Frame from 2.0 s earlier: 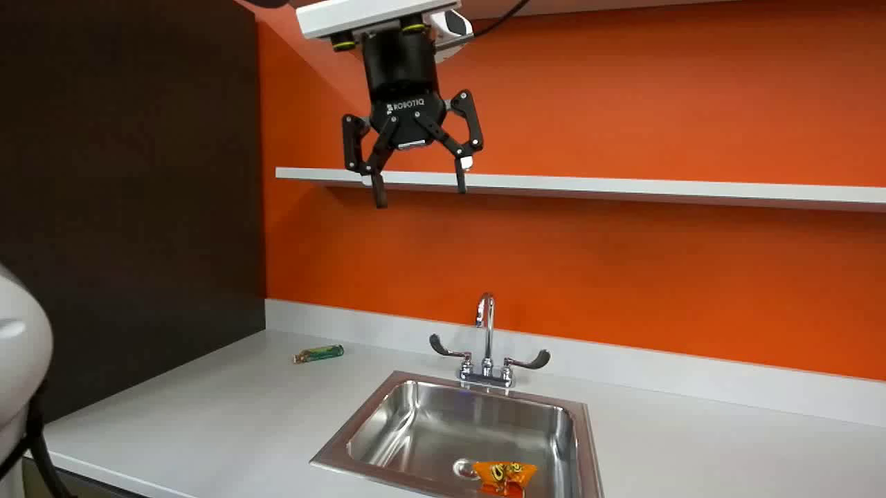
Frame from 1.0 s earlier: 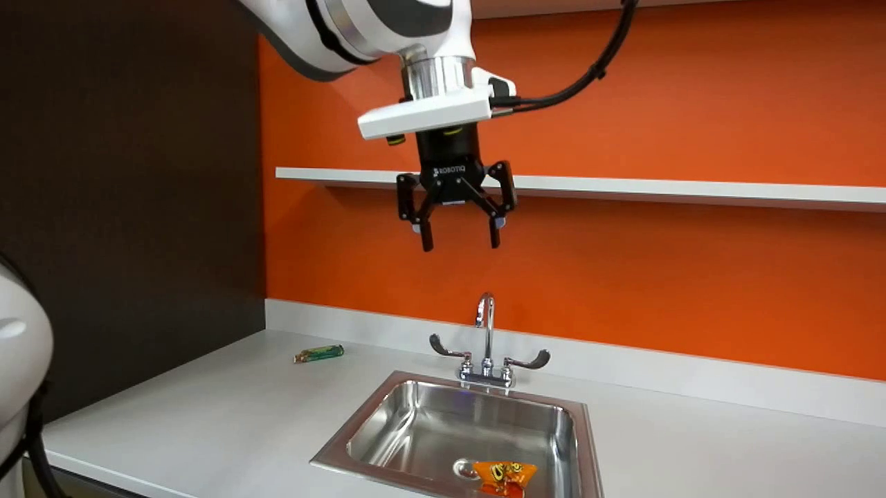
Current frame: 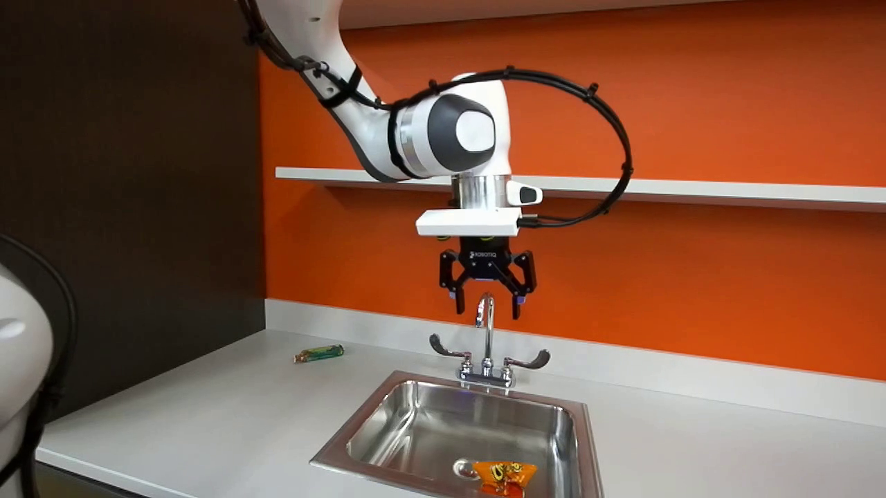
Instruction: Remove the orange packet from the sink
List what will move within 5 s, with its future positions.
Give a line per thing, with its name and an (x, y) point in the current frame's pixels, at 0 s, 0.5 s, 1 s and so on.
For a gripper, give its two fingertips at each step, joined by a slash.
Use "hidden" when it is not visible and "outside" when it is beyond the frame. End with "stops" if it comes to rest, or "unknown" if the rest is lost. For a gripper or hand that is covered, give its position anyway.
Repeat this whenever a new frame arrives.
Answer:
gripper: (516, 318)/(464, 315) (533, 344)/(482, 341) (527, 372)/(478, 369) (522, 396)/(474, 391) (525, 420)/(476, 414) (531, 438)/(481, 433) (532, 453)/(484, 448) (534, 467)/(486, 463) (536, 481)/(488, 478) (537, 487)/(489, 485) (537, 488)/(490, 487)

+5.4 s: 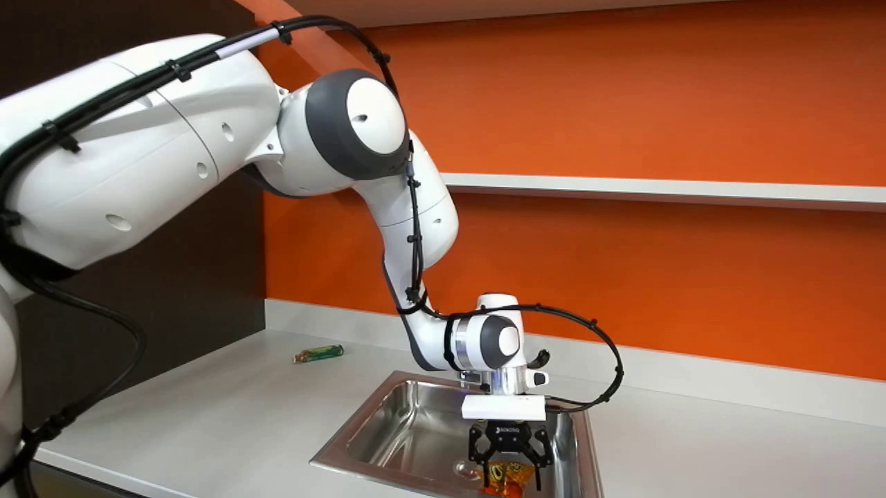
orange snack packet: (505, 483) (505, 484) (505, 485) (505, 486) (505, 484) (509, 467) (503, 447) (484, 430) (456, 418) (419, 403) (380, 393)
gripper: (537, 488)/(490, 487) (536, 490)/(488, 488) (526, 495)/(489, 494) outside outside (512, 476)/(512, 476) (510, 454)/(510, 454) (488, 437)/(488, 437) (461, 426)/(460, 426) (426, 407)/(425, 407) (388, 395)/(387, 395)

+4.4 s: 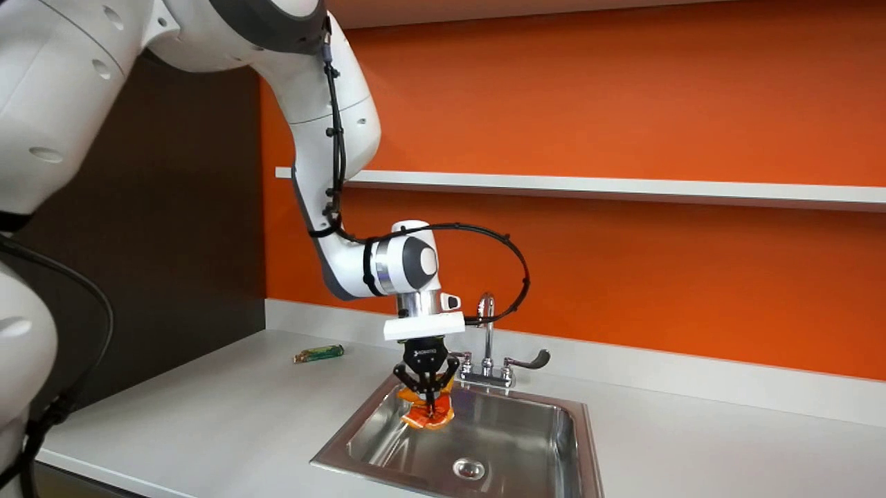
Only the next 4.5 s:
orange snack packet: (428, 405) (387, 394) (352, 390) (334, 396) (325, 397) stops
gripper: (433, 411)/(433, 411) (396, 397)/(395, 397) (362, 391)/(361, 391) (343, 396)/(343, 396) (348, 397)/(336, 402) (364, 387)/(332, 401) (371, 381)/(334, 397) (383, 377)/(343, 392) (408, 389)/(362, 396) (422, 404)/(376, 402)

